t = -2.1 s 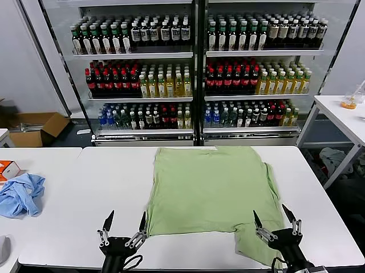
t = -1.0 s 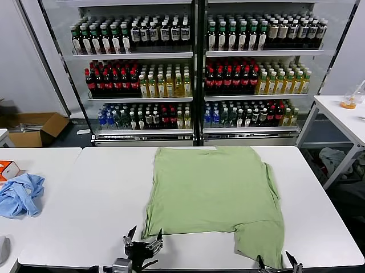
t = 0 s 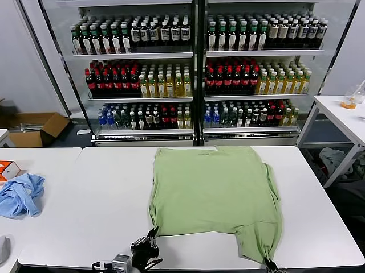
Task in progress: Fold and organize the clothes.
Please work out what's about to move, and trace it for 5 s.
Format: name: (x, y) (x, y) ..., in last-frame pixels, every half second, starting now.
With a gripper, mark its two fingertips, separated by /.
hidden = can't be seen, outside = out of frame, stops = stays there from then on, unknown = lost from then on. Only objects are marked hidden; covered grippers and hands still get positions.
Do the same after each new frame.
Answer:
light green polo shirt: (217, 197) (213, 196) (210, 189) (210, 180) stops
robot's left gripper: (155, 227)/(156, 227) (146, 220)/(147, 220) (142, 209)/(144, 209) (149, 200)/(150, 200) (152, 191)/(153, 191) (146, 187)/(156, 187) (140, 193)/(160, 193) (145, 194)/(159, 194) (154, 195)/(156, 195) (150, 195)/(151, 195) (144, 195)/(155, 197)
robot's right gripper: (270, 258)/(268, 258) (275, 235)/(273, 235) (276, 209)/(274, 209) (276, 178)/(274, 179) (271, 173)/(268, 173) (276, 174)/(260, 179) (284, 191)/(261, 195) (275, 201)/(259, 202) (269, 204)/(266, 204) (269, 206)/(267, 206) (277, 204)/(263, 205)

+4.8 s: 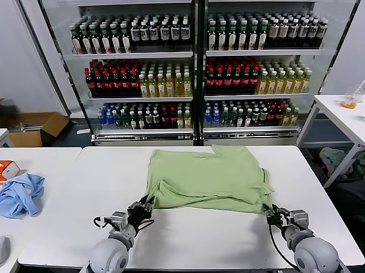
light green polo shirt: (208, 180) (208, 180) (208, 181) (206, 187) (203, 197) (198, 215) stops
robot's left gripper: (147, 195)/(153, 196) (140, 197)/(156, 200) (147, 200)/(151, 201) (146, 203)/(148, 203) (137, 217)/(138, 217) (126, 243)/(128, 243) (104, 235)/(122, 235) (102, 207)/(126, 206) (118, 187)/(139, 188) (122, 179)/(141, 181) (128, 181)/(144, 183)
robot's right gripper: (274, 205)/(265, 206) (275, 204)/(262, 206) (269, 207)/(267, 207) (268, 211)/(267, 211) (269, 222)/(267, 222) (270, 242)/(267, 243) (277, 217)/(260, 224) (269, 180)/(247, 185) (247, 164)/(228, 168) (241, 159)/(223, 163) (238, 166)/(223, 168)

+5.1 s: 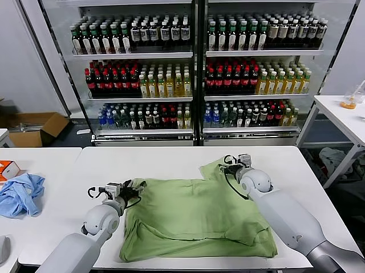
light green polo shirt: (198, 216) (198, 216) (198, 216) (198, 219) (198, 222) (199, 224) (201, 227) (202, 229) (203, 229) (196, 227) (170, 223)
robot's left gripper: (130, 182)/(144, 183) (138, 184)/(141, 184) (137, 179)/(138, 179) (135, 178)/(136, 178) (131, 188)/(132, 188) (128, 203)/(129, 203) (126, 205)/(136, 206) (119, 212)/(141, 212) (127, 222)/(147, 221) (132, 222)/(138, 221) (106, 211)/(108, 211)
robot's right gripper: (237, 167)/(223, 169) (229, 171)/(226, 172) (229, 168)/(228, 169) (240, 163)/(239, 163) (252, 176)/(250, 176) (263, 196)/(261, 197) (269, 201)/(259, 202) (275, 200)/(252, 204) (276, 198)/(252, 202) (277, 196)/(253, 200) (277, 195)/(253, 199)

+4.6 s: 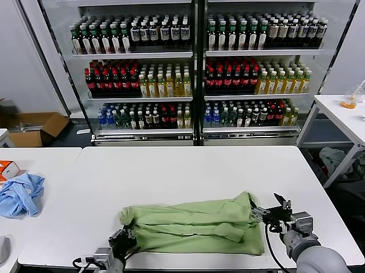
light green polo shirt: (194, 227) (164, 222) (144, 218) (161, 217) (171, 218) (171, 220) (172, 220) (172, 220) (173, 220) (171, 219) (139, 210)
robot's left gripper: (131, 220)/(134, 220) (97, 208)/(98, 208) (88, 191)/(89, 191) (139, 191)/(140, 190) (172, 190)/(173, 190) (186, 198)/(194, 195) (146, 199)/(164, 195) (136, 208)/(155, 205) (142, 211)/(155, 209) (145, 207)/(148, 206) (129, 199)/(129, 198)

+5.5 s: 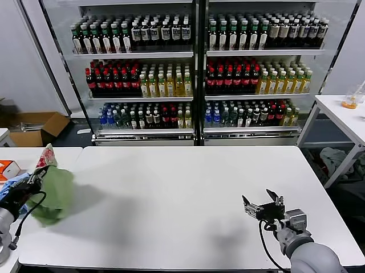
light green polo shirt: (50, 191) (77, 201) (141, 194) (165, 192) (169, 193) (169, 193) (176, 190) (189, 185) (201, 180) (205, 178) (205, 178)
robot's left gripper: (48, 168)/(49, 167) (96, 185)/(98, 186) (165, 195)/(167, 196) (191, 178)/(197, 180) (163, 172)/(182, 173) (106, 181)/(128, 178) (89, 188)/(113, 183) (86, 189)/(109, 184) (86, 189)/(110, 184) (92, 186)/(116, 183) (98, 187)/(123, 185)
robot's right gripper: (270, 191)/(247, 196) (268, 192)/(245, 197) (270, 191)/(246, 196) (266, 189)/(242, 194) (246, 187)/(224, 189) (213, 187)/(195, 187) (203, 183)/(192, 182) (201, 179)/(200, 179) (221, 164)/(220, 164) (241, 152)/(231, 155) (269, 163)/(246, 167)

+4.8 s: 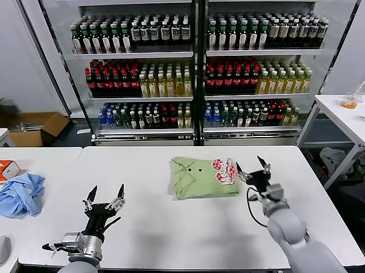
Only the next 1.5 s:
robot's right gripper: (257, 156)/(239, 161) (276, 170)/(253, 174) stops

